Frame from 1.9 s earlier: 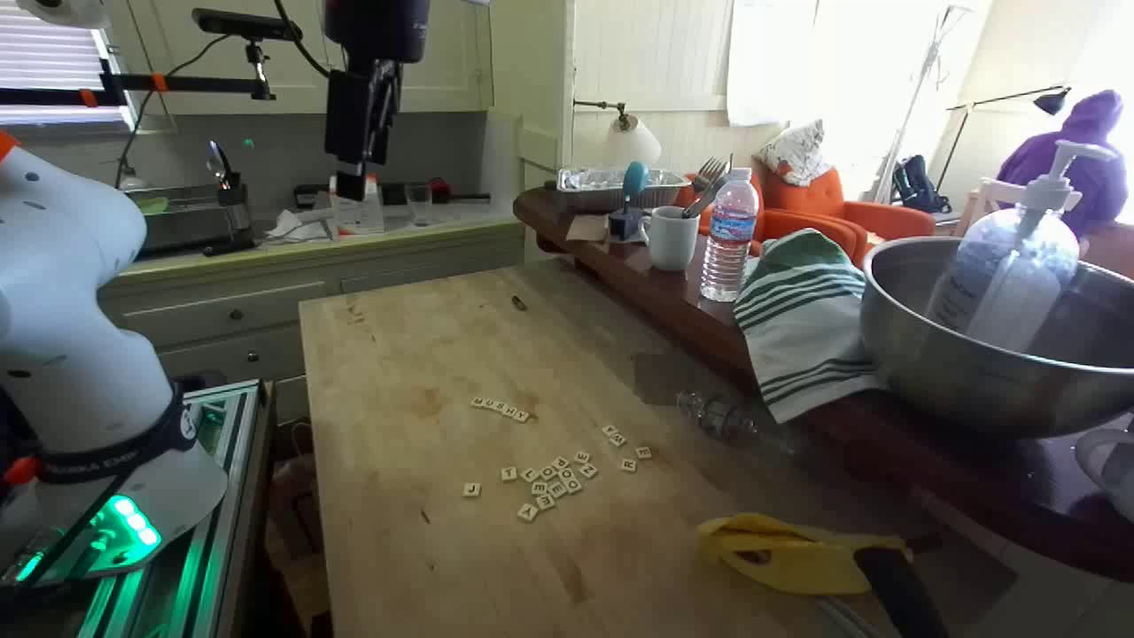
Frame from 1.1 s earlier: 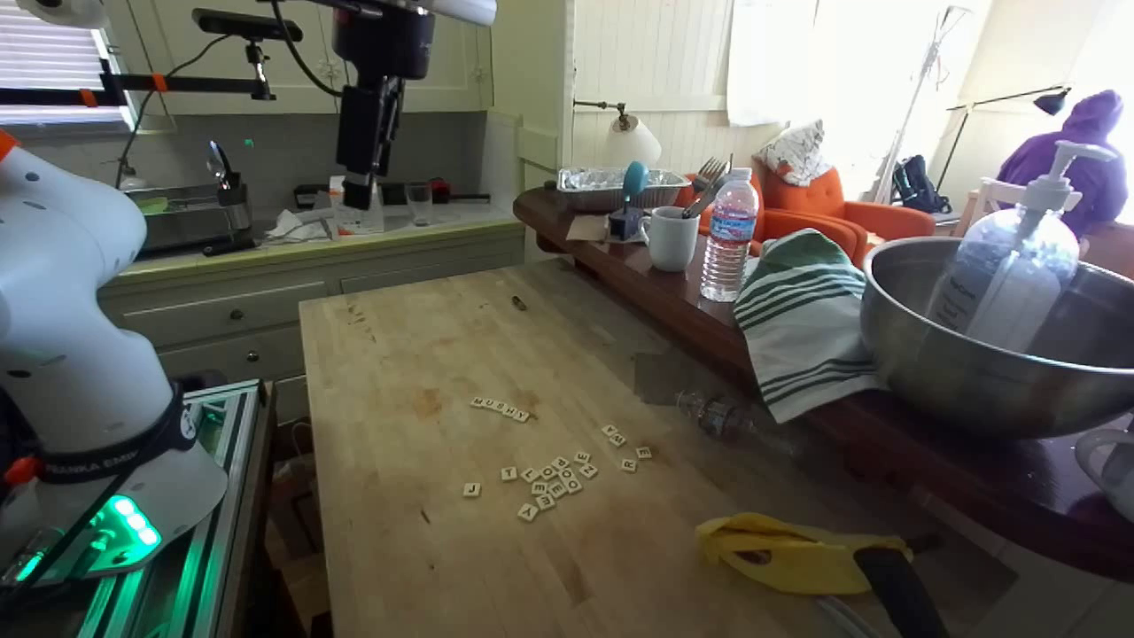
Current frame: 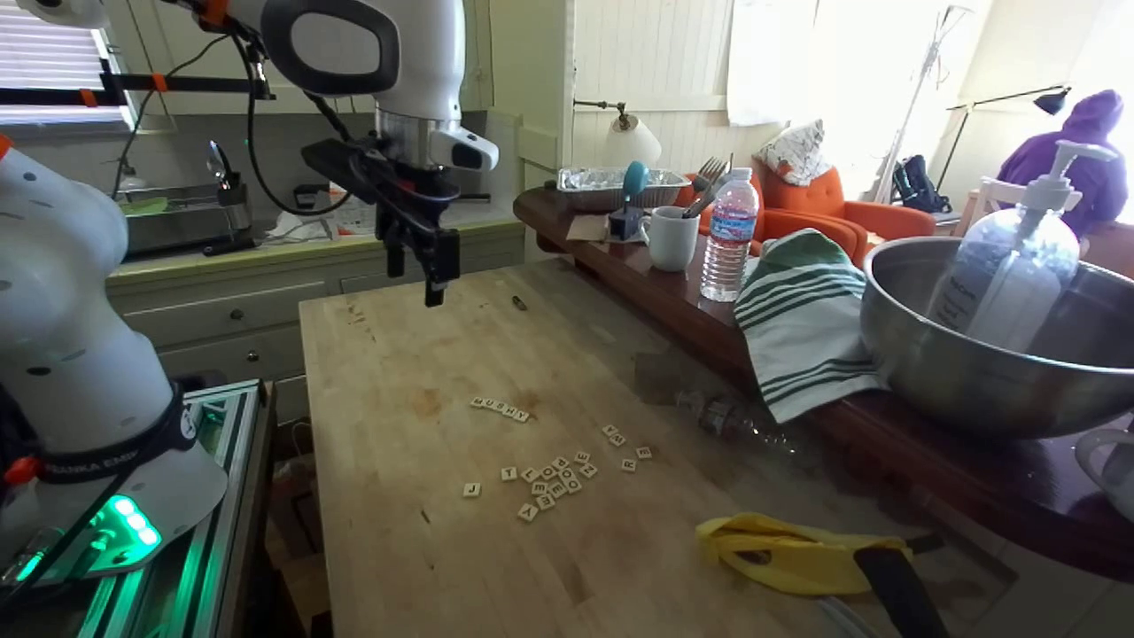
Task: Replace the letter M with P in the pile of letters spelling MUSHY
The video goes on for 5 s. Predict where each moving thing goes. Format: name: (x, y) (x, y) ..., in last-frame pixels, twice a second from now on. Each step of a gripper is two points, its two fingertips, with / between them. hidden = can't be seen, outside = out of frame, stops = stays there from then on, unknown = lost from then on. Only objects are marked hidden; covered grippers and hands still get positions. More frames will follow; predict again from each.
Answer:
cream letter tile M: (478, 402) (478, 402) (478, 402) (478, 402) (478, 402) (478, 402) (478, 402) (476, 403) (468, 410) (476, 430) (491, 459)
gripper: (434, 306)/(398, 279) (432, 313)/(395, 286) (461, 341)/(421, 317) (471, 368)/(451, 359) (463, 387)/(463, 387) (475, 391)/(474, 391) (471, 399)/(471, 399) (471, 399)/(471, 399) (456, 405)/(456, 405) (472, 424)/(472, 424) (486, 460)/(485, 460)

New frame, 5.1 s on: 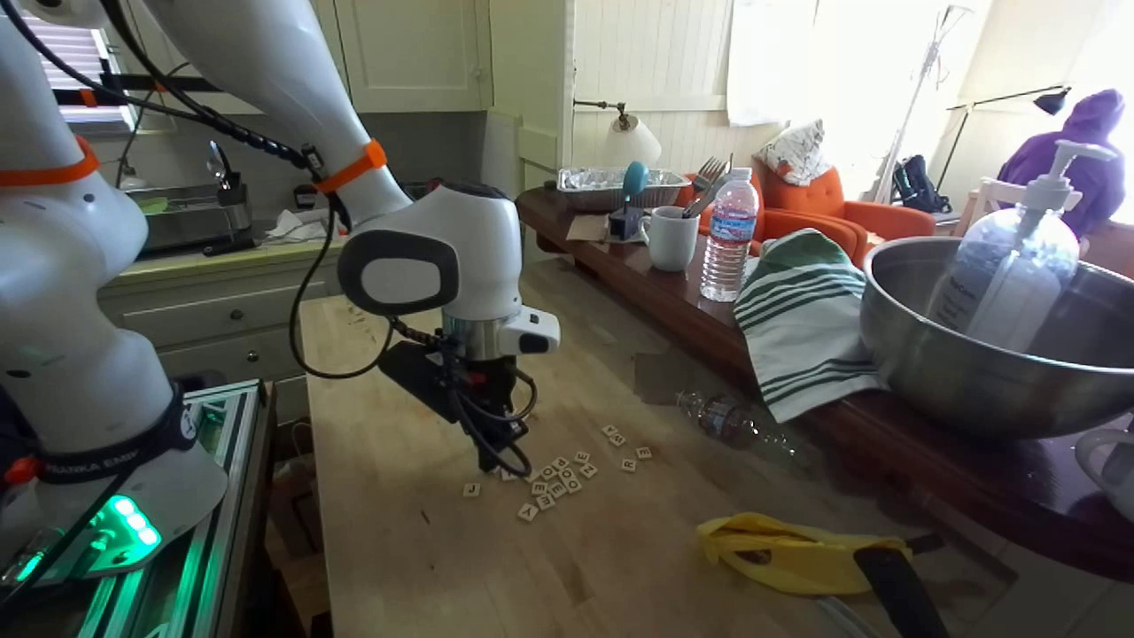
cream letter tile P: (560, 463) (560, 463) (560, 463) (560, 463) (560, 463) (560, 460) (558, 449) (557, 437) (553, 424) (538, 406) (524, 393)
gripper: (489, 467)/(489, 466) (529, 435)/(528, 435) (549, 428)/(549, 427) (550, 429)/(550, 429) (563, 446)/(563, 446) (568, 461)/(568, 461) (569, 456)/(568, 456) (565, 435)/(564, 435) (558, 420)/(557, 420) (544, 400)/(543, 400) (525, 386)/(524, 387)

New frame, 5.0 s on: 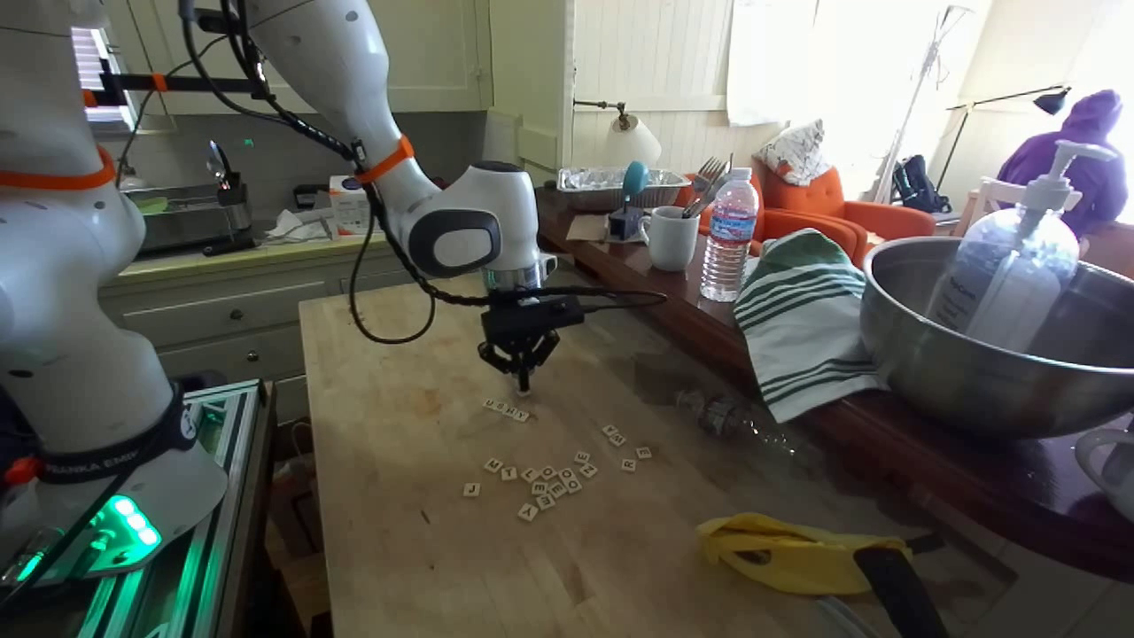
cream letter tile P: (524, 393) (521, 386) (523, 388) (521, 390) (507, 393) (495, 395) (490, 395) (486, 398) stops
gripper: (525, 386)/(524, 387) (523, 379)/(523, 379) (526, 382)/(526, 382) (524, 385)/(524, 385) (511, 388)/(511, 388) (499, 390)/(498, 390) (492, 390)/(491, 390) (488, 392)/(488, 392) stops

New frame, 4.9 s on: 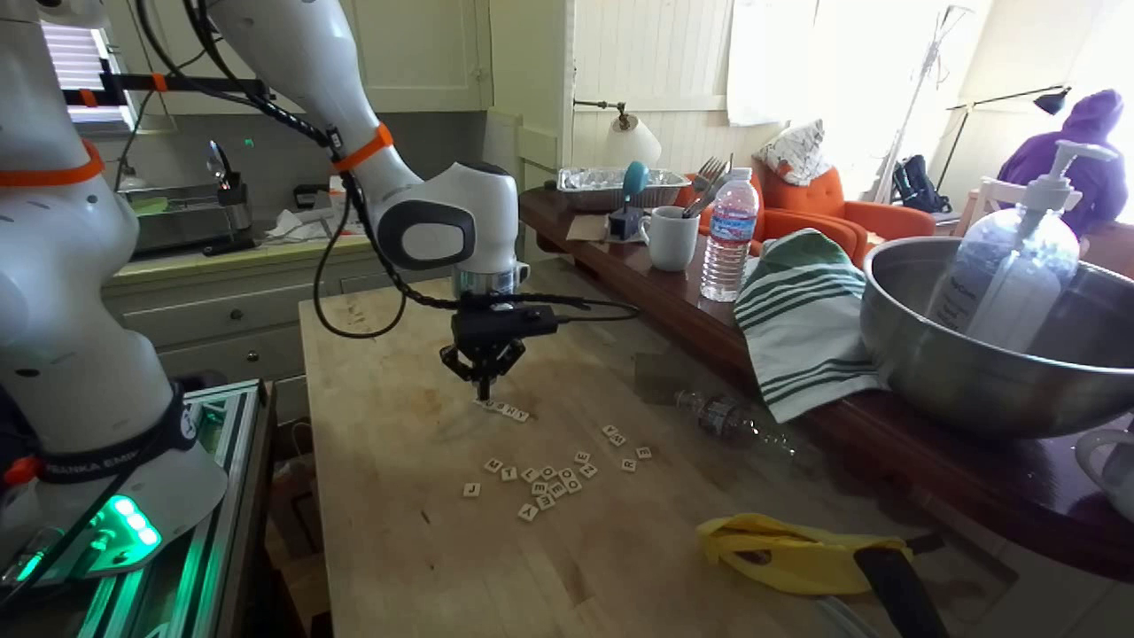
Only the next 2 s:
gripper: (484, 396)/(484, 396) (486, 394)/(486, 394) (493, 389)/(492, 389) (509, 385)/(489, 386) (525, 376)/(474, 375)

